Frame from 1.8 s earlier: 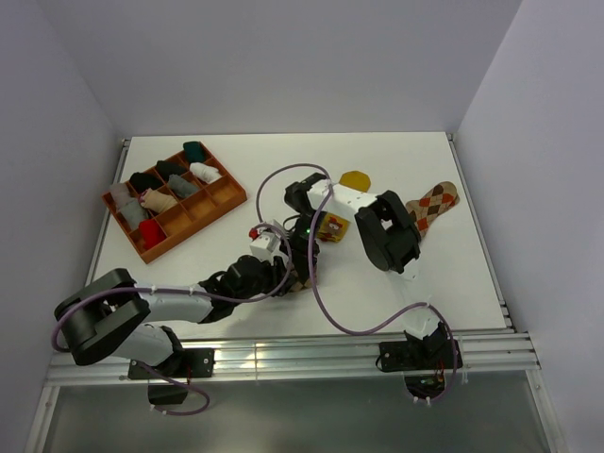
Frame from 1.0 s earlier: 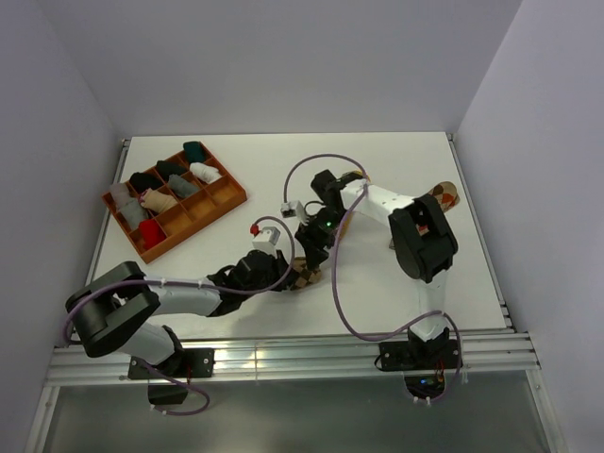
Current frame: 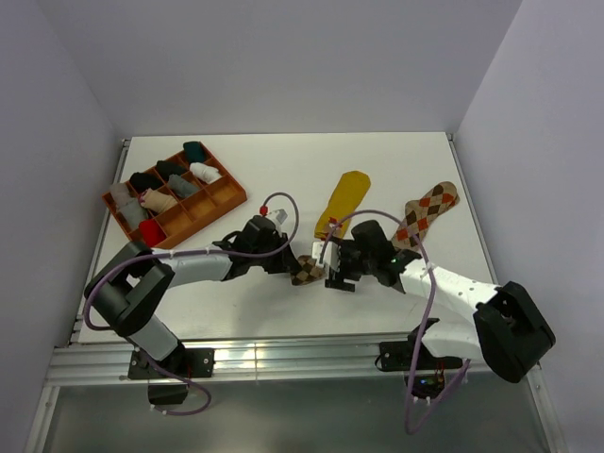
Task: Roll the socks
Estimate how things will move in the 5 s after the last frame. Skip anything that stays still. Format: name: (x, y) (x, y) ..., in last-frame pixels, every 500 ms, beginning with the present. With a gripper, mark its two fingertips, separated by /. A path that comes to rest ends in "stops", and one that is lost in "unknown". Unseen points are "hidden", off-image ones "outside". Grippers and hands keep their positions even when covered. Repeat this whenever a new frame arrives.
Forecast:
robot's left gripper: (298, 269)/(300, 269) (301, 269)/(302, 269) (300, 269)/(302, 269) (299, 269)/(301, 269) (297, 269)/(300, 269) (280, 265)/(289, 264) (253, 256)/(264, 254) (272, 272)/(288, 277) (290, 272)/(306, 285) (295, 267)/(307, 282) (296, 257)/(308, 274)
robot's right gripper: (329, 281)/(331, 254) (318, 280)/(317, 251) (318, 282)/(314, 255) (316, 279)/(312, 260) (314, 277)/(312, 266) (309, 277)/(307, 267) stops

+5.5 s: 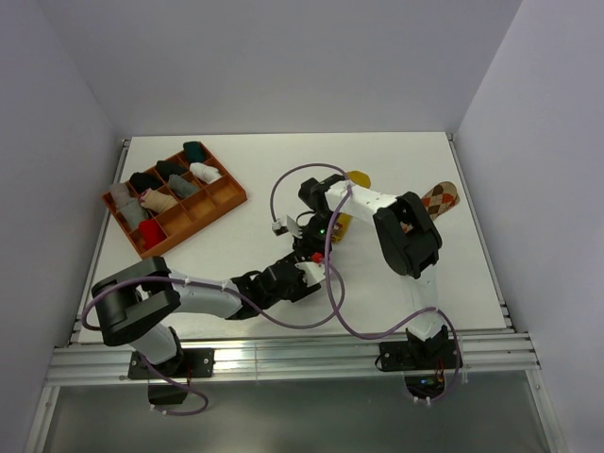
brown checkered sock roll: hidden hidden hidden hidden hidden (317, 264) (294, 247) (250, 207) hidden (221, 173) (222, 173)
robot's left gripper: (298, 262)/(308, 280) (303, 261)/(312, 280) (310, 262)/(317, 277) (316, 267)/(319, 273) (321, 267)/(325, 273) (314, 267)/(318, 273) (292, 259)/(297, 264) (237, 212)/(245, 212) (201, 169)/(208, 168) (214, 186)/(220, 186) (222, 189)/(228, 190)
robot's right gripper: (315, 274)/(314, 268) (315, 275)/(315, 269) (321, 275)/(321, 269) (326, 274)/(326, 266) (333, 267)/(337, 251) (344, 261)/(352, 245) (371, 239)/(388, 223) (375, 234)/(395, 221) (373, 219)/(393, 207) stops

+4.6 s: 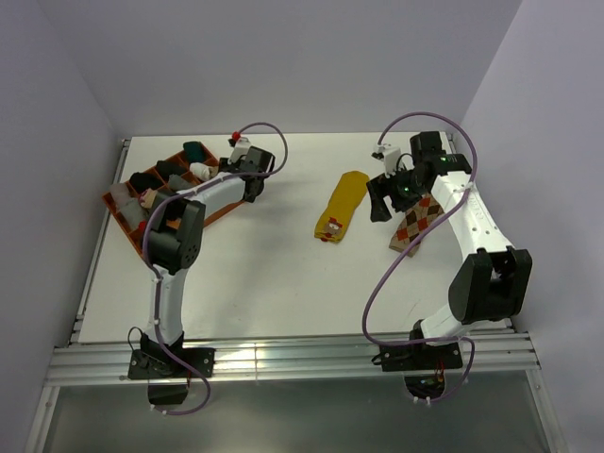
brown checkered sock roll: (221, 173) (222, 174) hidden hidden hidden (223, 194) (213, 195) (221, 196) stops
robot's left gripper: (216, 186)/(222, 186) (222, 190)/(229, 190) (223, 192)/(230, 192) (221, 186)/(228, 186) (214, 187)/(222, 187) (221, 188)/(228, 188) (208, 191)/(215, 191) (222, 195)/(229, 196) stops

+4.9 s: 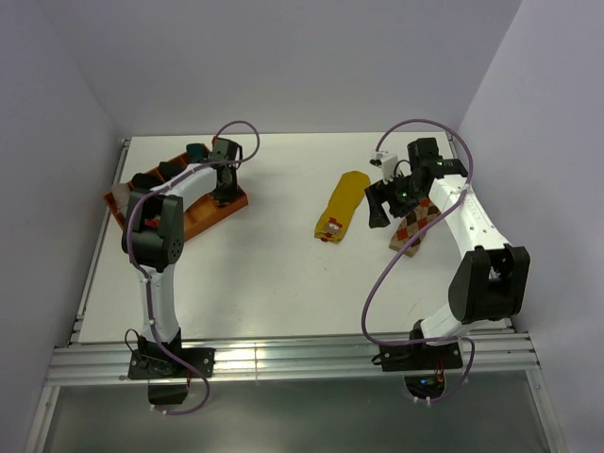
tan and orange argyle sock: (423, 216) (423, 216) (423, 216) (423, 216) (423, 216) (423, 216) (423, 216) (416, 216) (387, 216) (355, 220) (351, 220)
yellow sock: (343, 206) (343, 206) (343, 206) (343, 206) (343, 206) (343, 206) (343, 206) (343, 206) (336, 207) (321, 209) (319, 210)
robot's left gripper: (224, 200)/(231, 199) (222, 198)/(231, 197) (217, 197)/(232, 196) (214, 194)/(232, 192) (213, 186)/(232, 184) (215, 180)/(233, 177) (256, 180)/(273, 180) (273, 189)/(290, 190) (274, 191)/(291, 192) (271, 189)/(288, 190) (265, 185)/(283, 185)
robot's right gripper: (370, 225)/(389, 213) (369, 226)/(387, 214) (368, 226)/(387, 214) (368, 226)/(387, 214) (370, 226)/(389, 214) (393, 231)/(415, 221) (406, 240)/(425, 233) (407, 239)/(422, 234) (369, 237)/(382, 229) (338, 243)/(350, 235) (345, 239)/(357, 226)

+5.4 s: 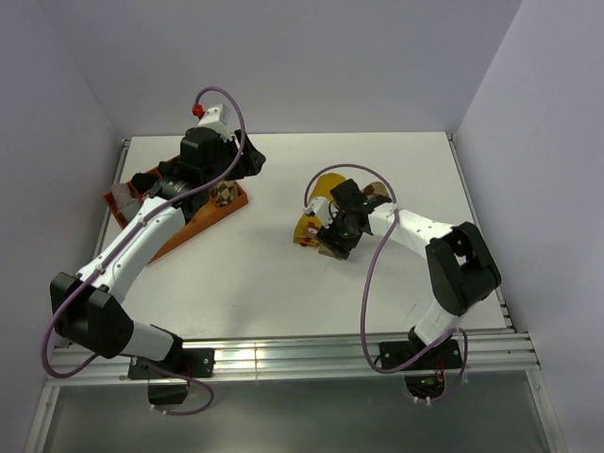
tan and orange argyle sock: (351, 219) (353, 218) (352, 220) (355, 224) (360, 234) stops
robot's left gripper: (245, 161)/(264, 158) (248, 161)/(266, 159) (258, 166)/(274, 165) (280, 181)/(290, 182) (318, 227)/(328, 233) (330, 249)/(339, 258) (330, 257)/(338, 267) (334, 252)/(342, 262) (341, 259)/(341, 259) (341, 256)/(341, 256) (339, 254)/(339, 254)
robot's right gripper: (336, 255)/(345, 239) (334, 259)/(341, 243) (337, 259)/(341, 250) (344, 260)/(346, 257) (346, 270)/(348, 270) (348, 271)/(350, 271) (349, 269)/(350, 269) (349, 270)/(351, 271) (348, 269)/(351, 270) (351, 253)/(361, 252) (372, 234)/(381, 232)

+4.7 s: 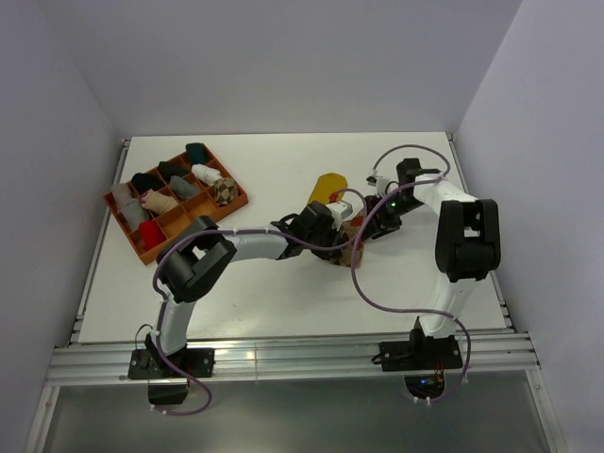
tan and orange argyle sock: (358, 234) (357, 234) (357, 236) (358, 237) (359, 238) (359, 240) (368, 248) (373, 248) stops
robot's left gripper: (339, 254)/(339, 254) (338, 256)/(338, 256) (337, 260)/(337, 260) (337, 263)/(337, 263) (336, 264)/(336, 264) (329, 266)/(335, 265) (330, 248)/(334, 247) (344, 236)/(351, 235) (344, 249)/(352, 249) (351, 246)/(358, 246) (356, 247)/(356, 247)
robot's right gripper: (362, 238)/(372, 237) (371, 233)/(380, 226) (349, 269)/(354, 253) (341, 273)/(344, 256) (343, 272)/(345, 263) (345, 272)/(345, 268) (356, 274)/(357, 272) (360, 274)/(361, 272) stops

